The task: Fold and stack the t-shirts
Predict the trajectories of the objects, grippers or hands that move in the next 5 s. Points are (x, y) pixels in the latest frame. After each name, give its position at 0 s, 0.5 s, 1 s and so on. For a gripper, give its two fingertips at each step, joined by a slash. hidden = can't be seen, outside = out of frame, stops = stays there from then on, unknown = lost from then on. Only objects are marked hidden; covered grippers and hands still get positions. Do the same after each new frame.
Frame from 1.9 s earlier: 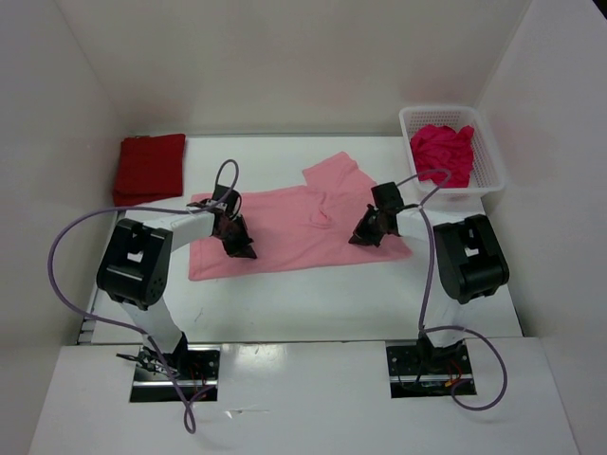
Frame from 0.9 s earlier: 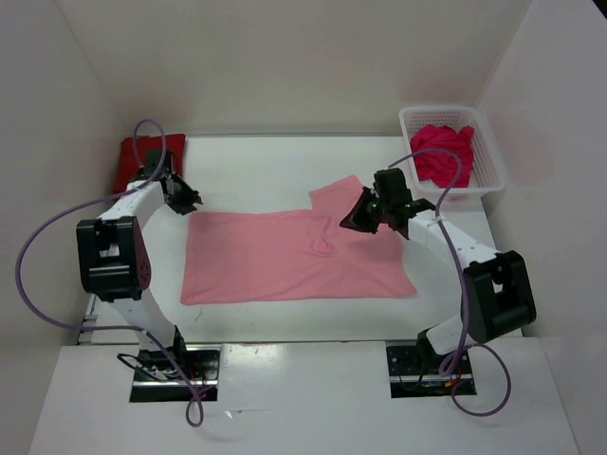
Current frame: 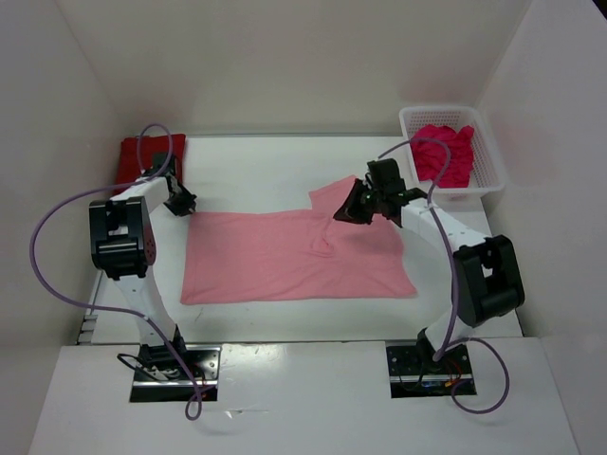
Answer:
light pink t-shirt: (302, 254) (302, 254) (302, 254) (302, 254) (302, 254) (302, 254) (299, 260) (299, 266) stops
robot's left gripper: (191, 212)/(193, 210) (193, 215)/(193, 215) (191, 206)/(191, 206) (193, 212)/(193, 212) (195, 212)/(195, 212) (197, 213)/(197, 213) (189, 223)/(189, 223) (179, 256)/(179, 256) (178, 240)/(181, 235) (222, 250)/(226, 246) (224, 254)/(228, 251)
robot's right gripper: (335, 217)/(335, 217) (345, 173)/(353, 178) (356, 168)/(364, 171) (350, 171)/(357, 174) (354, 175)/(354, 175) (364, 175)/(364, 175) (388, 215)/(388, 215) (401, 251)/(401, 251) (391, 251)/(391, 251) (332, 245)/(342, 247) (333, 253)/(335, 253)

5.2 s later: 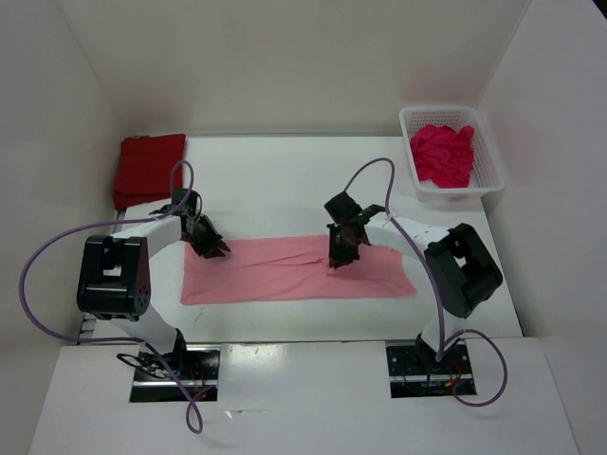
light pink t-shirt: (299, 269) (299, 269) (299, 269) (290, 266) (273, 243) (260, 223) (260, 223) (260, 223) (259, 220) stops
robot's left gripper: (224, 253)/(229, 250) (233, 238)/(237, 235) (244, 254)/(249, 251) (229, 247)/(233, 243) (236, 233)/(240, 230) (234, 238)/(239, 235) (231, 234)/(231, 234) (229, 240)/(229, 240) stops
robot's right gripper: (331, 266)/(333, 266) (341, 252)/(342, 253) (344, 281)/(344, 281) (343, 243)/(343, 243) (321, 211)/(321, 211) (301, 155)/(305, 157) (306, 223)/(309, 224) (319, 215)/(319, 215) (325, 181)/(325, 181) (319, 205)/(326, 209) (265, 247)/(268, 248)

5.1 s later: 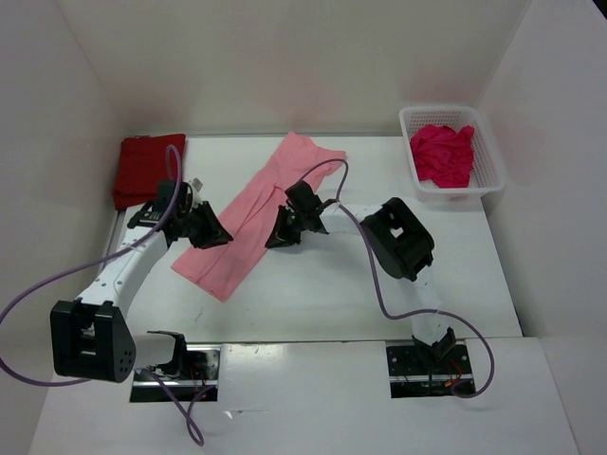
light pink t-shirt: (258, 215) (293, 226) (312, 231) (312, 231) (310, 235) (309, 219) (310, 204) stops
robot's left gripper: (228, 240)/(231, 238) (243, 254)/(251, 250) (266, 304)/(281, 302) (275, 314)/(286, 312) (283, 317)/(283, 317) (270, 267)/(270, 267) (277, 213)/(277, 213) (275, 196)/(282, 192) (283, 249)/(288, 246) (277, 255)/(288, 249) (271, 258)/(282, 252)
robot's right gripper: (267, 246)/(267, 246) (332, 247)/(337, 250) (343, 279)/(352, 285) (346, 310)/(354, 316) (342, 317)/(342, 317) (345, 261)/(345, 261) (345, 210)/(345, 210) (342, 203)/(351, 208) (311, 217)/(311, 217) (317, 227)/(320, 228) (336, 246)/(347, 251)

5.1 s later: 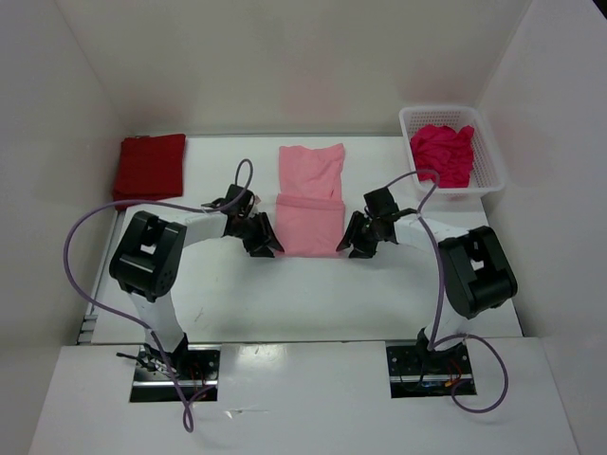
light pink t-shirt: (310, 201) (310, 201) (299, 235) (299, 227) (300, 226) (300, 226) (297, 229) (296, 230) (306, 225) (289, 211) (223, 190)
robot's left gripper: (274, 255)/(283, 250) (280, 252)/(280, 252) (258, 282)/(258, 282) (267, 198)/(267, 198) (266, 189)/(274, 184) (273, 227)/(281, 222) (268, 251)/(280, 244) (250, 236)/(267, 224) (274, 225)/(276, 224) (278, 151)/(278, 151) (142, 180)/(148, 154)
robot's right gripper: (338, 249)/(349, 255) (336, 253)/(336, 253) (331, 278)/(331, 278) (333, 197)/(333, 197) (330, 192)/(336, 195) (317, 199)/(317, 199) (300, 201)/(300, 201) (294, 185)/(303, 189) (305, 185)/(314, 189) (346, 188)/(354, 195) (345, 194)/(353, 201)

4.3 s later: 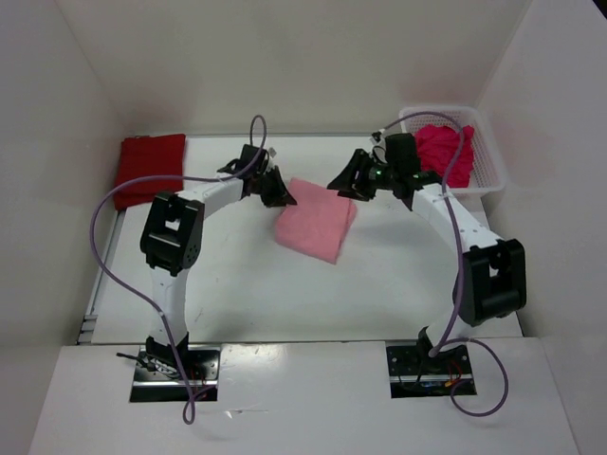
light pink t-shirt: (316, 220) (250, 199) (184, 178) (161, 172) stops
magenta t-shirt: (443, 155) (443, 155) (443, 155) (443, 155) (442, 156) (440, 156) (424, 144) (365, 153) (298, 256) (298, 266) (300, 258)
robot's left gripper: (294, 202)/(294, 202) (185, 127)/(188, 122) (147, 190)/(154, 163) (253, 193)/(262, 187) (264, 238)/(275, 232) (267, 239)/(279, 233) (268, 215)/(280, 208) (225, 199)/(236, 185) (198, 200)/(209, 184) (206, 234)/(226, 219) (228, 266)/(246, 255)
robot's right gripper: (329, 186)/(337, 192) (345, 193)/(354, 199) (346, 198)/(353, 204) (400, 152)/(402, 153) (422, 138)/(430, 147) (414, 140)/(414, 140) (413, 89)/(413, 89) (369, 24)/(369, 24) (326, 149)/(326, 149) (342, 130)/(352, 138) (346, 250)/(355, 256)

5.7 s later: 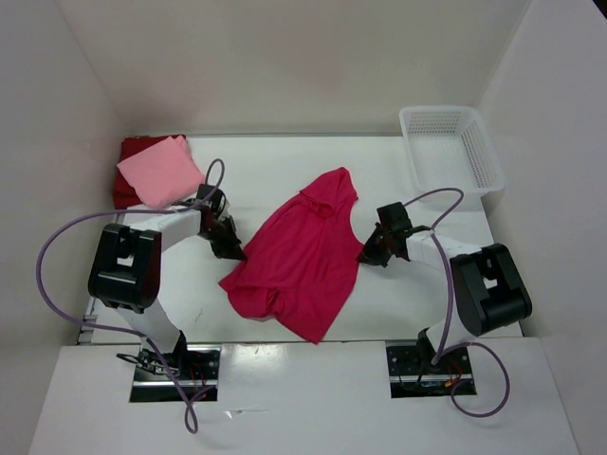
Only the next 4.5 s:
magenta t-shirt: (300, 258) (293, 228) (275, 215) (269, 215) stops
robot's left gripper: (244, 257)/(244, 257) (224, 183)/(224, 183) (190, 151)/(190, 151) (231, 131)/(231, 131) (215, 155)/(232, 148) (204, 247)/(218, 234) (216, 229)/(216, 229) (209, 237)/(221, 226) (212, 233)/(212, 233) (191, 227)/(208, 216)
robot's right gripper: (359, 259)/(359, 259) (369, 221)/(369, 221) (370, 223)/(370, 223) (369, 204)/(369, 204) (367, 193)/(376, 201) (356, 224)/(366, 232) (328, 264)/(338, 270) (324, 261)/(324, 261) (327, 258)/(327, 258) (336, 247)/(336, 247)

